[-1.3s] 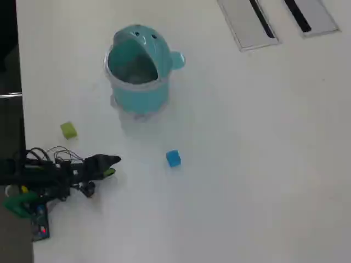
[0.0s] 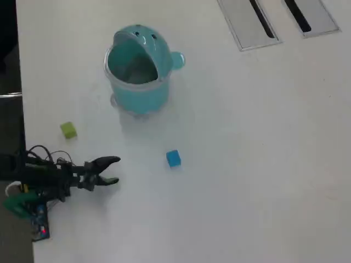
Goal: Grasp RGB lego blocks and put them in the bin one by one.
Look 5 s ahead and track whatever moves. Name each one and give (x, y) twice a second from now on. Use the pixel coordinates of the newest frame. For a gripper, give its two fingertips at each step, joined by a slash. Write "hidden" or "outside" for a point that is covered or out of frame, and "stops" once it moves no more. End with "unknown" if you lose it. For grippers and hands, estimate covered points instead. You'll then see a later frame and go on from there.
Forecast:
gripper: (119, 164)/(117, 176) (122, 166)/(121, 178) (123, 180)/(118, 191) (118, 191)/(111, 202) (111, 206)/(100, 216) (102, 219)/(89, 228) (92, 249)/(78, 256) outside outside outside outside

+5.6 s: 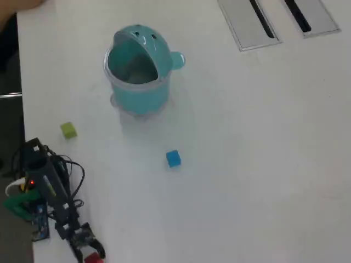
red block: (94, 262) (112, 232) (130, 193) (136, 156) (136, 120) (135, 83) (147, 79) stops
gripper: (101, 262)/outside (117, 228)/(111, 234) (133, 190)/(130, 196) (130, 123)/(132, 128) (105, 68)/(111, 71) (119, 50)/(127, 54) (109, 47)/(120, 52) (89, 60)/(101, 65) (74, 89)/(86, 92) (65, 107)/(77, 109) (48, 118)/(61, 116)

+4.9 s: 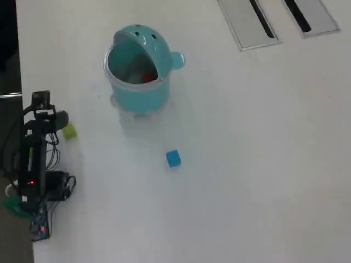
green block: (69, 130) (69, 130) (69, 130) (69, 132) (63, 110) (68, 72) (90, 42) (116, 49) hidden hidden hidden
gripper: (48, 118)/(61, 117) (56, 120)/(68, 117) (58, 132)/(69, 129) (62, 134)/(72, 131) (62, 115)/(68, 113) (67, 64)/(73, 63) (92, 38)/(98, 38) (117, 46)/(122, 46) (110, 50)/(119, 49) (131, 73)/(140, 79) (151, 110)/(156, 120)

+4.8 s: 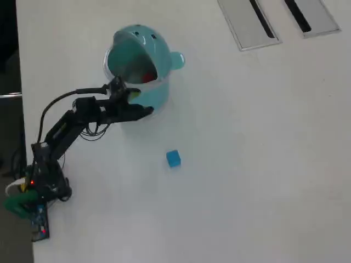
blue block: (173, 158) (173, 158) (173, 158) (173, 158) (173, 158) (175, 160) (174, 160) (174, 158) (174, 149) (174, 140) (158, 109)
gripper: (146, 94)/(153, 104) (153, 118)/(158, 129) (162, 134)/(166, 144) (167, 146)/(171, 156) (171, 152)/(175, 162) (176, 154)/(179, 161) (172, 137)/(176, 147) (173, 152)/(177, 161) (174, 159)/(176, 165) (176, 145)/(178, 151) (163, 106)/(166, 111)

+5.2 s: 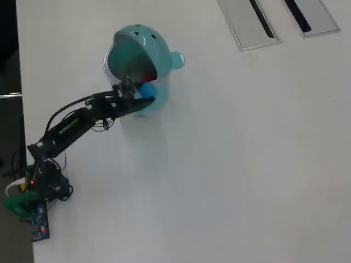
blue block: (148, 91) (119, 56) (139, 80) hidden hidden hidden hidden hidden hidden hidden hidden
gripper: (148, 87)/(152, 92) (118, 52)/(123, 55) (123, 52)/(130, 55) (112, 50)/(120, 54) (95, 65)/(104, 70) (91, 80)/(101, 90) (112, 89)/(118, 101) (128, 119)/(131, 128) (125, 138)/(127, 146) (118, 145)/(120, 152) (117, 146)/(120, 154)

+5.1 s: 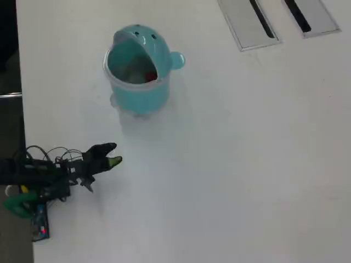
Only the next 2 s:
gripper: (118, 148)/(120, 156) (120, 157)/(117, 165) (119, 161)/(114, 168) stops

